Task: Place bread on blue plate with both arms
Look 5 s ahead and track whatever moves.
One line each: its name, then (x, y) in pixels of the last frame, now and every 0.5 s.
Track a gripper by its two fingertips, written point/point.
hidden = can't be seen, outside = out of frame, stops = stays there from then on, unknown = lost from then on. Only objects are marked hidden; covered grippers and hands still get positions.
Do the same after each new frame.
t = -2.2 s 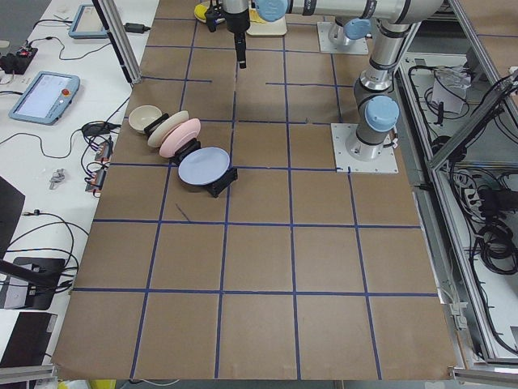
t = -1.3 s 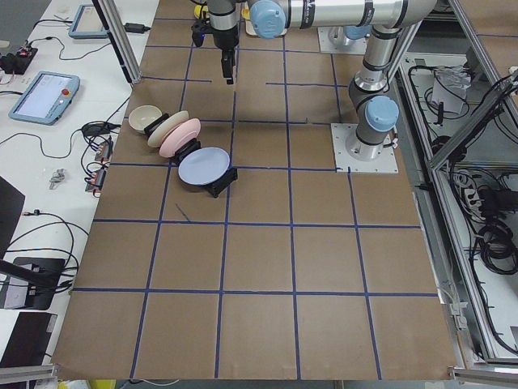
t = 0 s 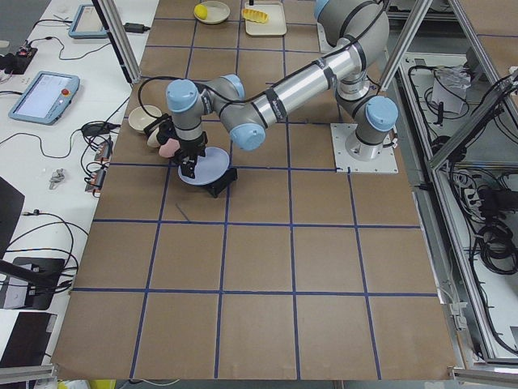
blue plate: (204, 165) (204, 165) (204, 165) (204, 165) (204, 165) (204, 165) (206, 164) (208, 163) (220, 140) (232, 118) (237, 102)
yellow bread: (255, 15) (255, 15) (255, 15) (255, 15) (255, 15) (255, 15) (255, 13) (254, 11) (255, 8) stops
left gripper: (187, 177)/(193, 177) (186, 190)/(193, 190) (187, 196)/(193, 195) (188, 198)/(194, 197) (190, 196)/(196, 195) (193, 194)/(197, 193) (193, 190)/(197, 189) (194, 184)/(198, 183) (208, 158)/(212, 158) (223, 133)/(227, 133) (229, 115)/(233, 115)
right gripper: (251, 5)/(252, 2) (256, 12)/(256, 7) (259, 17)/(259, 11) (261, 22)/(260, 14) (261, 21)/(261, 14) (261, 20)/(261, 14) (259, 18)/(259, 12) (257, 15)/(257, 10) (257, 13)/(257, 7) stops

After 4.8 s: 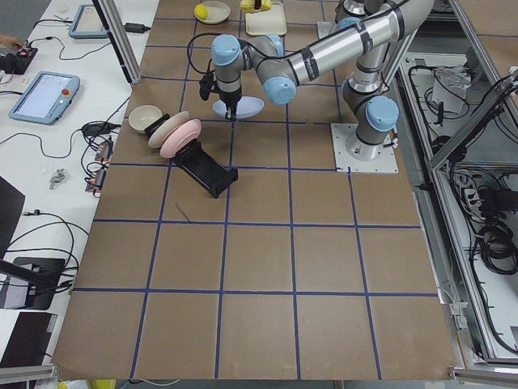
blue plate: (238, 107) (236, 97) (234, 87) (232, 77) stops
yellow bread: (256, 4) (256, 6) (255, 7) (255, 9) (248, 23) (240, 39) (237, 50) (235, 58) (234, 66) (235, 70) (235, 70)
left gripper: (230, 120)/(234, 120) (227, 110)/(231, 110) (225, 99)/(229, 99) (222, 89)/(226, 89) (220, 89)/(224, 88) (218, 89)/(222, 87) (220, 86)/(223, 84) (223, 82)/(226, 80) (225, 78)/(229, 77) stops
right gripper: (257, 9)/(257, 3) (257, 10)/(257, 5) (256, 12)/(256, 6) (256, 14)/(256, 7) (249, 28)/(249, 21) (241, 43)/(241, 37) (238, 54)/(238, 47) (237, 63)/(237, 56) (235, 71)/(235, 64) stops

